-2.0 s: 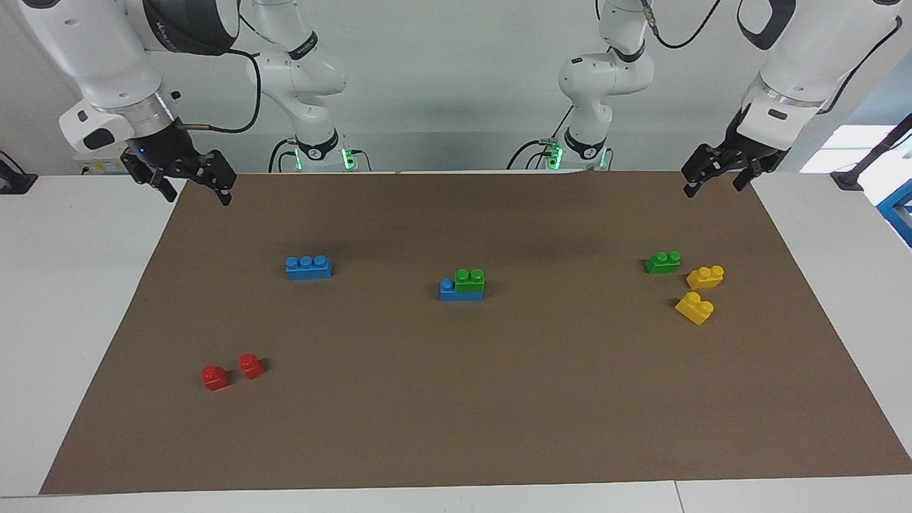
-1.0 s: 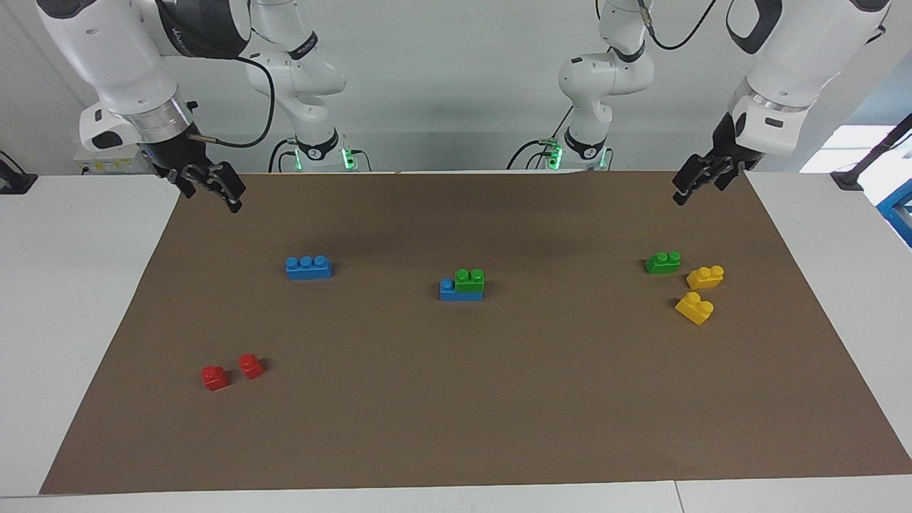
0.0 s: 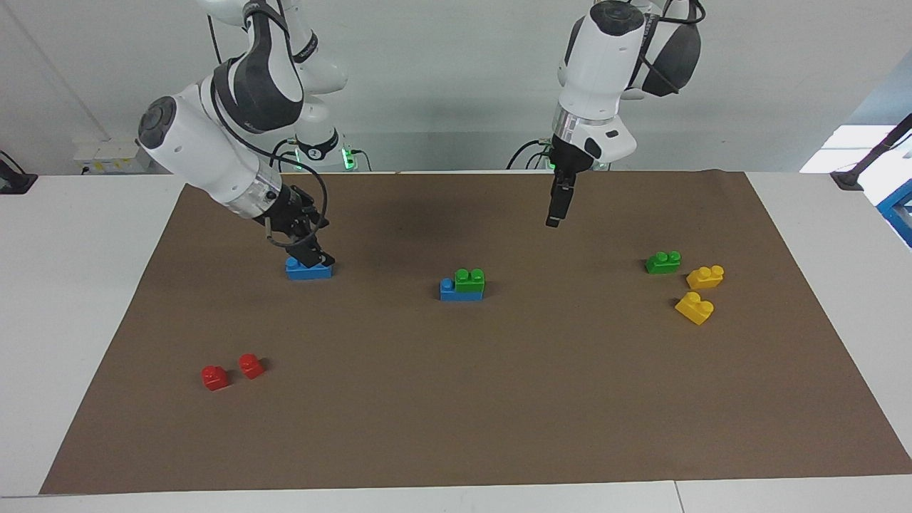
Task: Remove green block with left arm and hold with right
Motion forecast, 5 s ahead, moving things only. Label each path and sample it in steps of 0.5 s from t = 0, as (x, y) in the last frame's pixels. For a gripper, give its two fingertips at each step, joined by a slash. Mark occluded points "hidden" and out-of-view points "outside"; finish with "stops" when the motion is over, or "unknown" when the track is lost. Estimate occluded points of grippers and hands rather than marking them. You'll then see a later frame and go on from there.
robot's left gripper: (554, 224)/(558, 194) (514, 249)/(508, 216) (495, 266)/(486, 234) (488, 278)/(480, 246) (483, 291)/(474, 259) (481, 290)/(470, 259) (479, 291)/(468, 260) (479, 291)/(469, 260) (479, 292)/(469, 261) (477, 293)/(471, 273) (477, 291)/(473, 280)
robot's right gripper: (325, 227)/(330, 261) (379, 249)/(378, 285) (410, 255)/(407, 290) (425, 259)/(423, 292) (438, 272)/(434, 304) (448, 274)/(444, 306) (454, 277)/(450, 309) (455, 283)/(451, 307) (456, 290)/(455, 302) stops

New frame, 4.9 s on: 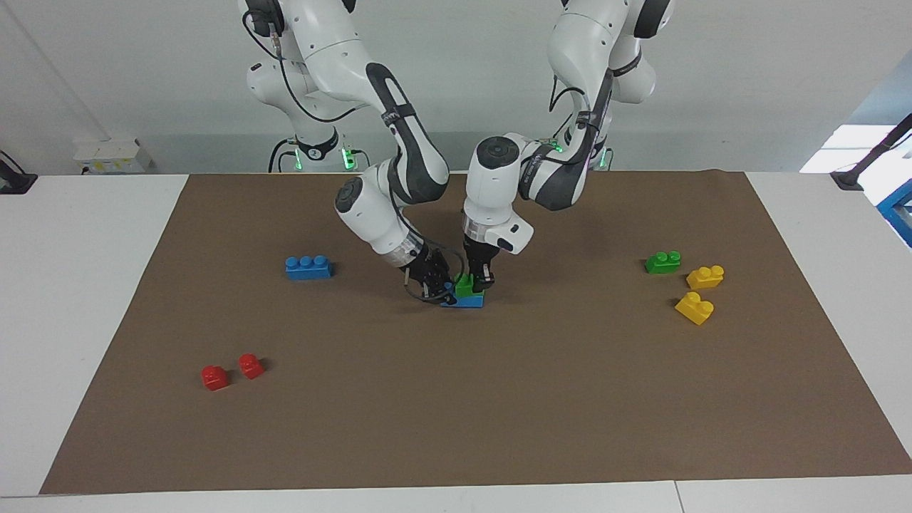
green block: (469, 285) (482, 268) (555, 269) (614, 274) (639, 282) (640, 294) (642, 302) stops
long blue block: (462, 296) (460, 298) (429, 303) (363, 311) (312, 317) stops
robot's left gripper: (477, 292)/(473, 280) (491, 276)/(486, 264) (555, 273)/(553, 260) (638, 286)/(643, 275) (646, 291)/(655, 283) (641, 304)/(649, 296) (645, 312)/(651, 303) (650, 317)/(659, 302) (662, 318)/(680, 293) (683, 280)/(717, 263) (697, 208)/(739, 196)
robot's right gripper: (455, 291)/(454, 303) (454, 293)/(454, 305) (438, 300)/(437, 312) (336, 309)/(334, 322) (298, 315)/(296, 329) (297, 313)/(295, 326) (299, 311)/(298, 324) (296, 303)/(292, 332) (281, 277)/(274, 312) (231, 244)/(248, 267) (191, 193)/(236, 201)

